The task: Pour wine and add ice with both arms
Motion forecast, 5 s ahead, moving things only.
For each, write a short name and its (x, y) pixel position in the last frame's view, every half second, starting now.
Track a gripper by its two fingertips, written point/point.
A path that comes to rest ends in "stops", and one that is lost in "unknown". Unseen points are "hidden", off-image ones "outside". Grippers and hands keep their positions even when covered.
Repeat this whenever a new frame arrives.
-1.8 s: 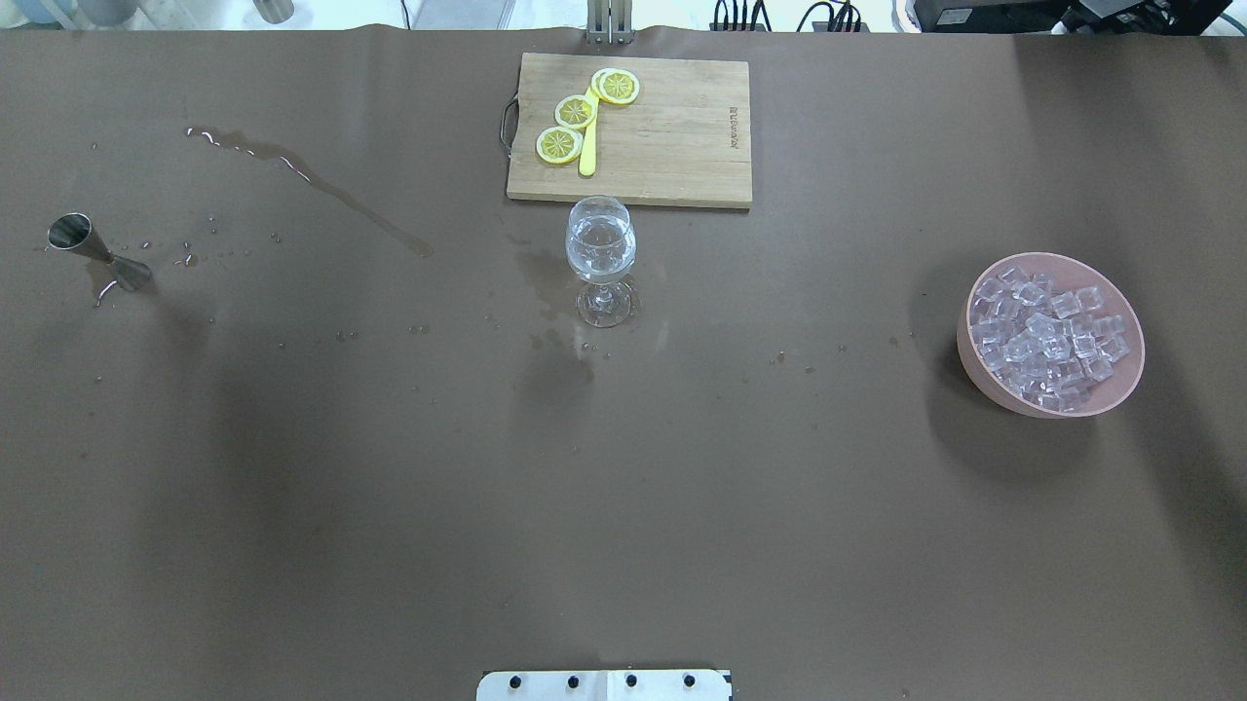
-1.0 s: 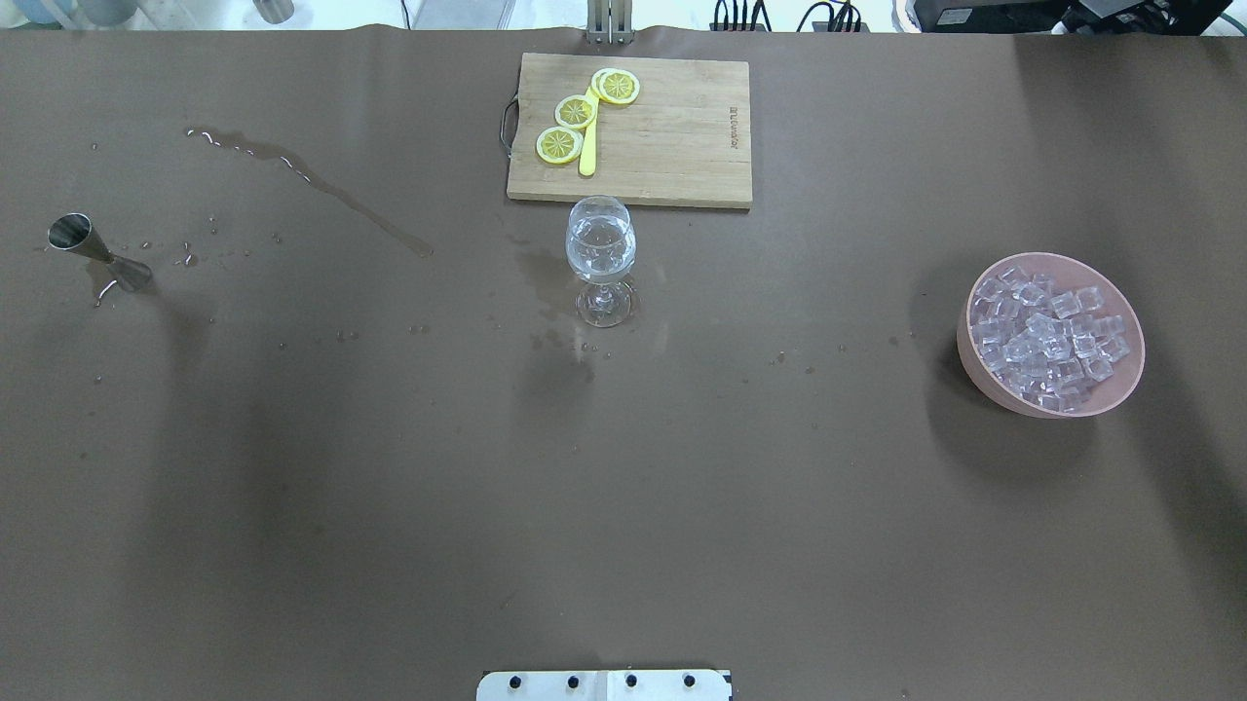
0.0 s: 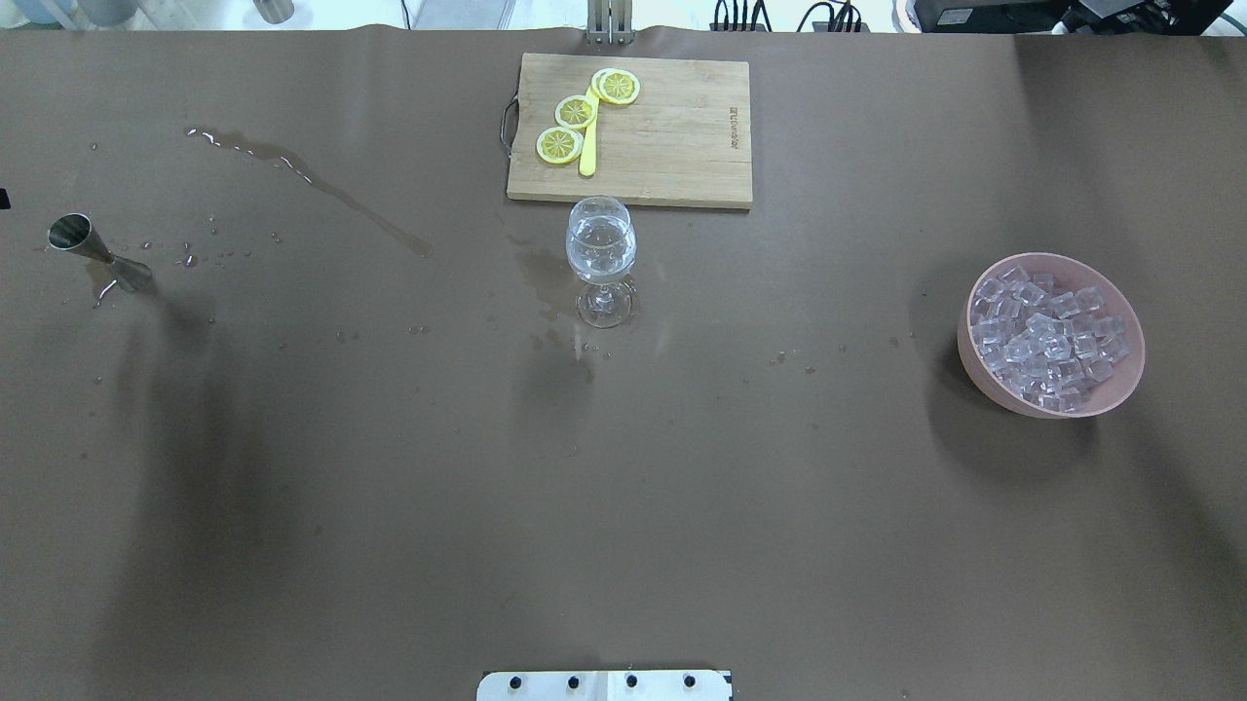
steel jigger: (99, 253) (99, 253) (99, 253) (99, 253) (99, 253) (100, 253) (102, 253) (101, 251) (105, 239) (116, 193) (209, 180)
robot's left gripper: outside/(5, 199) outside/(51, 215) (35, 244)/(99, 240) (50, 264)/(118, 265) (70, 263)/(135, 265) (99, 253)/(141, 253) (108, 252)/(131, 254) (110, 252)/(126, 253) (115, 242)/(132, 243) (122, 196)/(140, 198) (203, 108)/(225, 110)
robot's right gripper: outside (1232, 268)/outside (1134, 261)/(1218, 279) (1076, 277)/(1158, 297) (1049, 303)/(1129, 325) (1042, 337)/(1120, 354) (1021, 356)/(1099, 369) (1017, 369)/(1095, 381) (1021, 384)/(1098, 395) (1023, 394)/(1092, 403) (1006, 394)/(1066, 400)

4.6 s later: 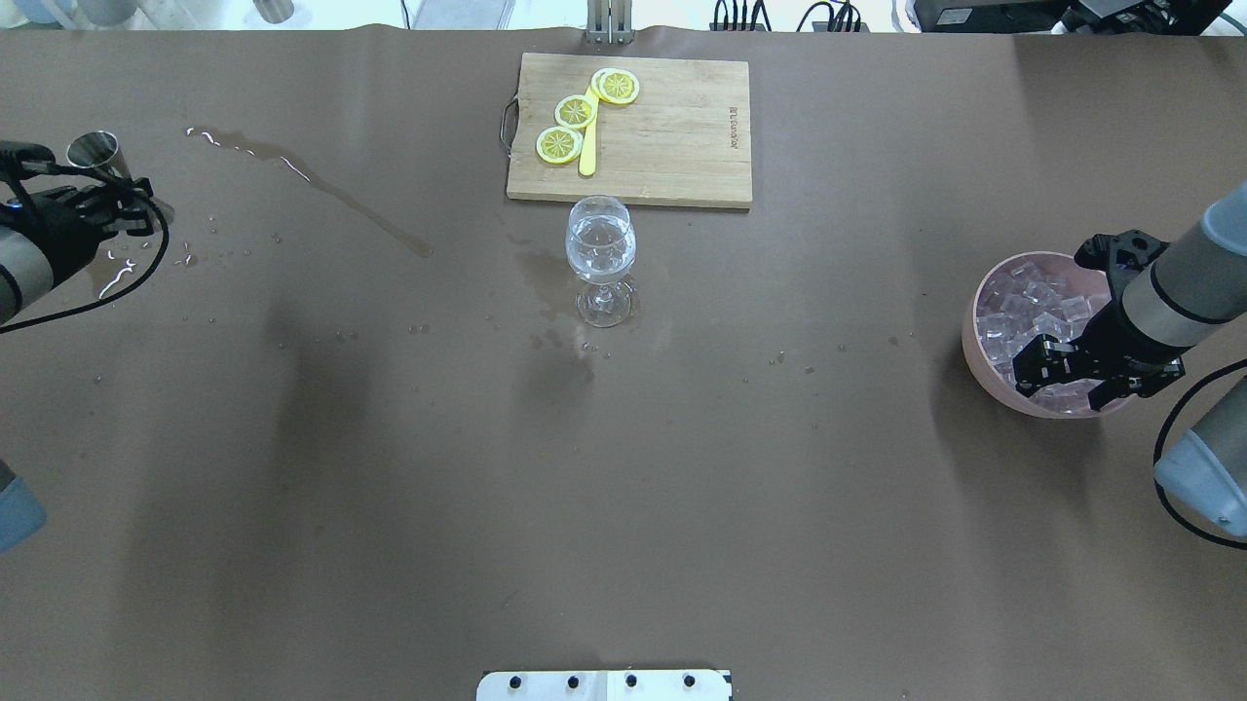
steel jigger: (119, 183) (231, 180) (344, 177) (456, 173) (485, 178) (503, 181) (511, 185) (522, 187) stops
robot's left gripper: (131, 181)/(150, 183) (240, 96)/(262, 98) (390, 126)/(413, 132) (431, 182)/(453, 190) (463, 192)/(482, 201) (472, 193)/(490, 202) (491, 183)/(508, 193) (505, 184)/(520, 195) (504, 189)/(516, 201) stops
robot's right gripper: (1020, 396)/(1087, 404) (1003, 393)/(1061, 399) (1003, 394)/(1050, 400) (1009, 396)/(1044, 400) (1010, 397)/(1043, 401) (1010, 390)/(1032, 393) (1021, 375)/(1044, 379) (1012, 380)/(1053, 387) (1004, 385)/(1046, 392) stops

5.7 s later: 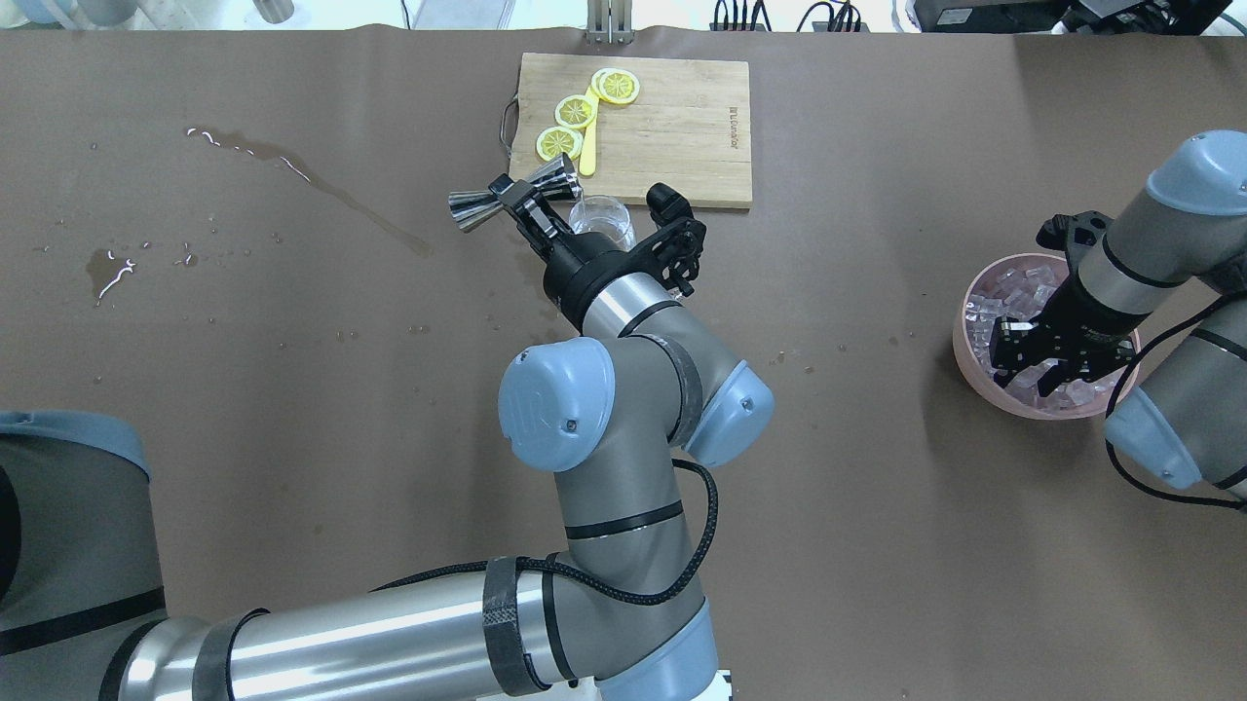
steel jigger: (516, 193) (534, 186) (434, 140) (332, 139) (234, 152) (156, 165) (129, 186) (90, 216) (47, 234) (38, 238) (31, 241)
clear ice cube: (1021, 389) (1021, 391) (1021, 394) (1024, 378) (1028, 355) (1027, 330) (992, 290) (923, 236) (846, 175) (762, 145) (680, 127)
robot's left gripper: (499, 185)/(508, 198) (518, 178)/(530, 191) (421, 145)/(440, 157) (284, 105)/(308, 113) (190, 143)/(212, 148) (155, 173)/(174, 176) (146, 178)/(164, 182) (81, 226)/(98, 229) (45, 238)/(62, 241) (41, 240)/(58, 242) (34, 242)/(51, 244)
robot's right gripper: (998, 384)/(1038, 391) (999, 386)/(1036, 393) (1008, 389)/(1025, 392) (1006, 388)/(1023, 391) (1007, 361)/(1024, 364) (1027, 328)/(1044, 333) (989, 282)/(1007, 287) (914, 224)/(932, 230) (841, 163)/(858, 171) (768, 121)/(785, 130) (678, 113)/(695, 122)

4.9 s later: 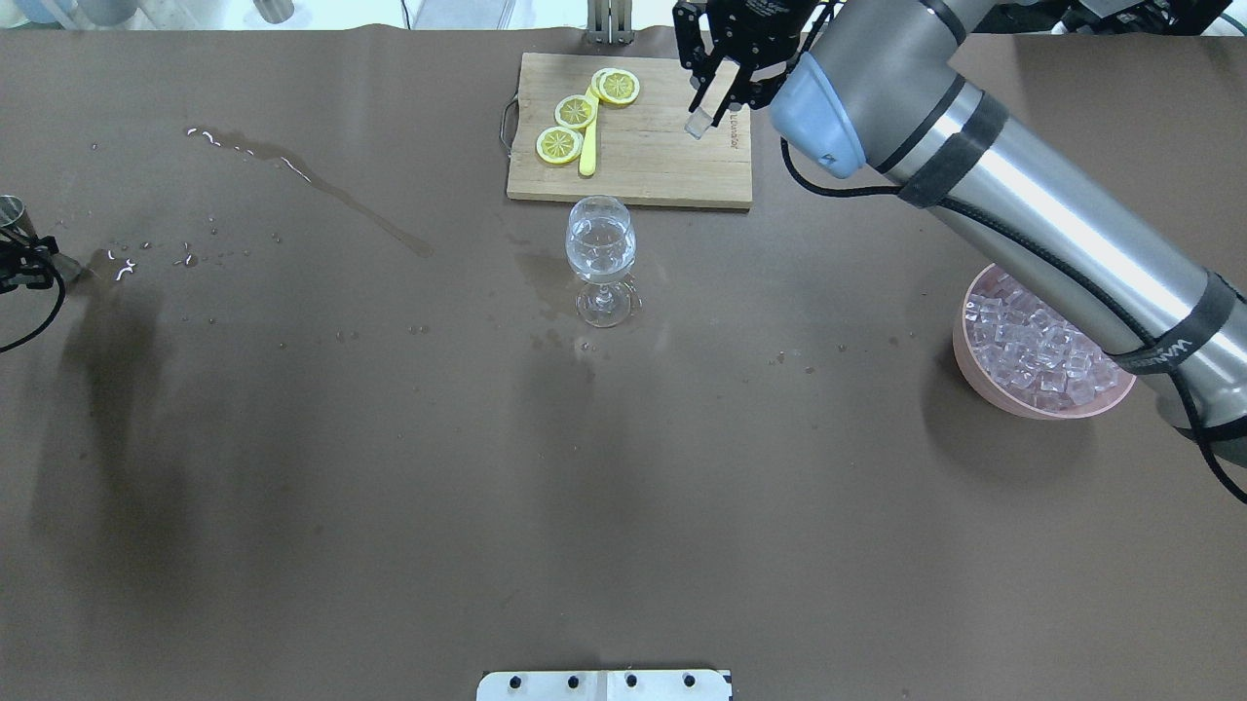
clear ice cube: (698, 125) (624, 135) (594, 180) (593, 190) (587, 198) (590, 214) (595, 224) (600, 240) stops
robot's left gripper: (35, 242)/(53, 243) (28, 246)/(46, 247) (19, 245)/(37, 246) (16, 244)/(38, 246) outside/(43, 255) outside outside outside outside outside outside
robot's right gripper: (698, 112)/(714, 122) (628, 120)/(644, 130) (598, 166)/(613, 175) (596, 174)/(611, 185) (591, 183)/(607, 193) (594, 199)/(610, 210) (595, 201)/(613, 214) (576, 183)/(632, 221) (638, 145)/(707, 183) (815, 132)/(893, 154) (1023, 168)/(1102, 176)

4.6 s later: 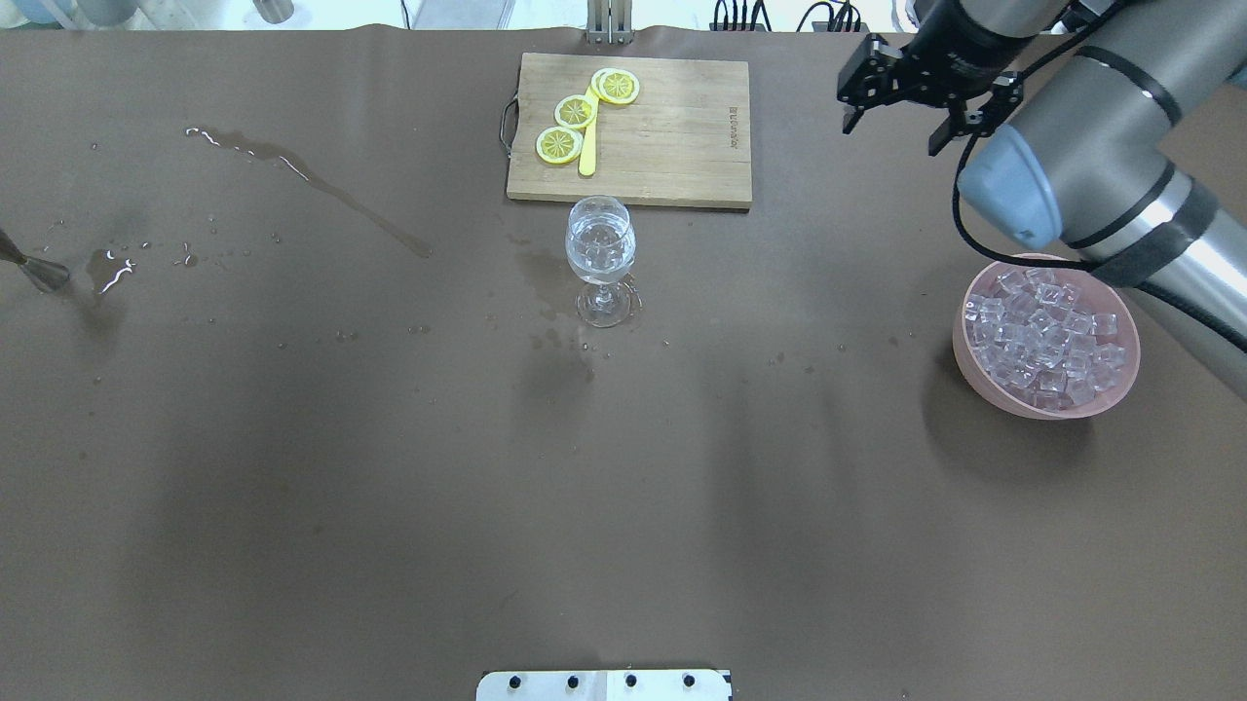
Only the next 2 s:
robot's right gripper: (857, 133)/(934, 152) (1063, 183)/(1143, 189) outside outside outside

